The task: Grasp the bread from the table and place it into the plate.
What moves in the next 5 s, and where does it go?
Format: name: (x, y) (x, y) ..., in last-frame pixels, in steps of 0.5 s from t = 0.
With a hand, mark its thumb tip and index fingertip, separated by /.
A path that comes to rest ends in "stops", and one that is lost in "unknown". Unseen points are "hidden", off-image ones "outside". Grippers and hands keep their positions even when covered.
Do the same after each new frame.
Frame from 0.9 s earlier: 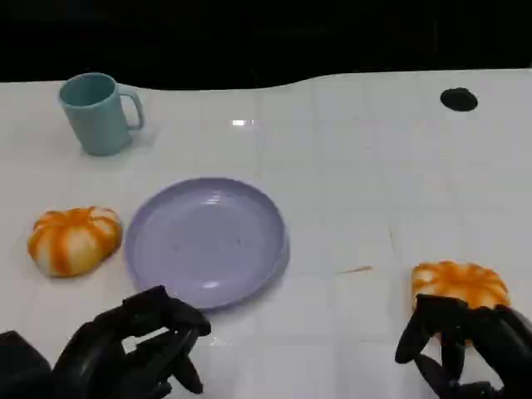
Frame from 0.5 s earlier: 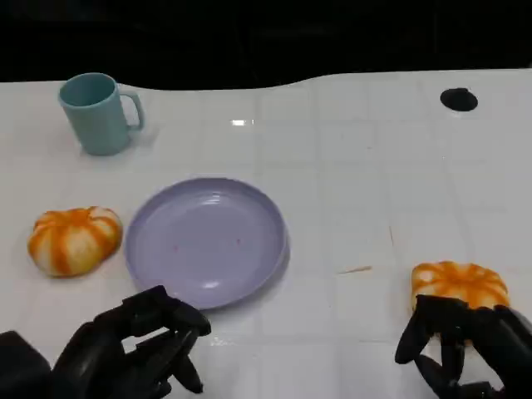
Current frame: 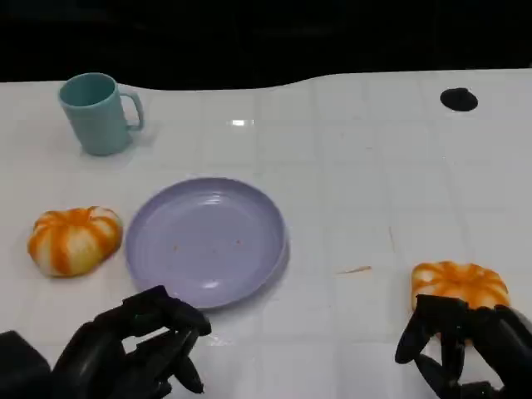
orange-striped bread roll: (460, 302) (460, 302) (460, 302) (460, 302) (460, 302) (460, 302) (460, 300) (460, 294) (455, 285) (427, 261) (393, 242)
left robot hand: (194, 332)/(208, 331) (191, 332)/(205, 331) (191, 331)/(205, 330) (193, 331)/(207, 330) (195, 329)/(210, 329) (195, 329)/(210, 328) (196, 329)/(210, 328) (197, 329)/(211, 329) (199, 329)/(213, 329) (202, 329)/(217, 329) (205, 328)/(219, 328)
right robot hand: (417, 357)/(400, 360) (416, 350)/(396, 349) (435, 352)/(399, 292) (461, 368)/(413, 268) (466, 364)/(417, 267) (464, 357)/(419, 272) (455, 346)/(418, 271) (448, 336)/(421, 276) (437, 325)/(418, 276) (410, 301)/(392, 254) (377, 282)/(361, 236)

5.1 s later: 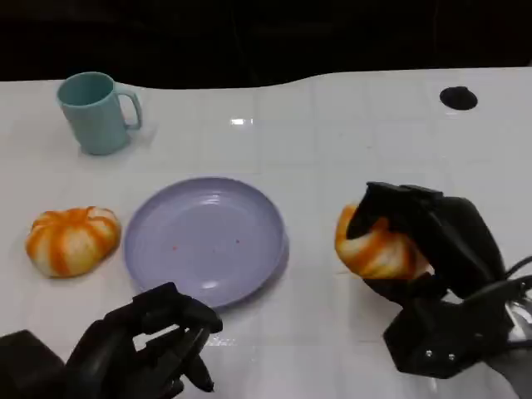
orange-striped bread roll: (382, 242) (310, 231) (261, 224) (235, 228) (216, 247) (213, 252) stops
left robot hand: (205, 328)/(219, 328) (202, 332)/(217, 332) (200, 337)/(214, 337) (201, 339)/(216, 338) (202, 340)/(217, 338) (203, 339)/(218, 338) (205, 340)/(220, 338) (207, 340)/(223, 338) (206, 339)/(221, 338) (204, 339)/(219, 338) (199, 338)/(214, 337)
right robot hand: (366, 281)/(350, 235) (298, 269)/(278, 224) (249, 260)/(229, 219) (229, 257)/(198, 206) (214, 253)/(193, 186) (226, 257)/(206, 185) (266, 273)/(244, 216) (312, 293)/(288, 254) (383, 323)/(362, 311) (428, 345)/(409, 348) (427, 350)/(409, 351)

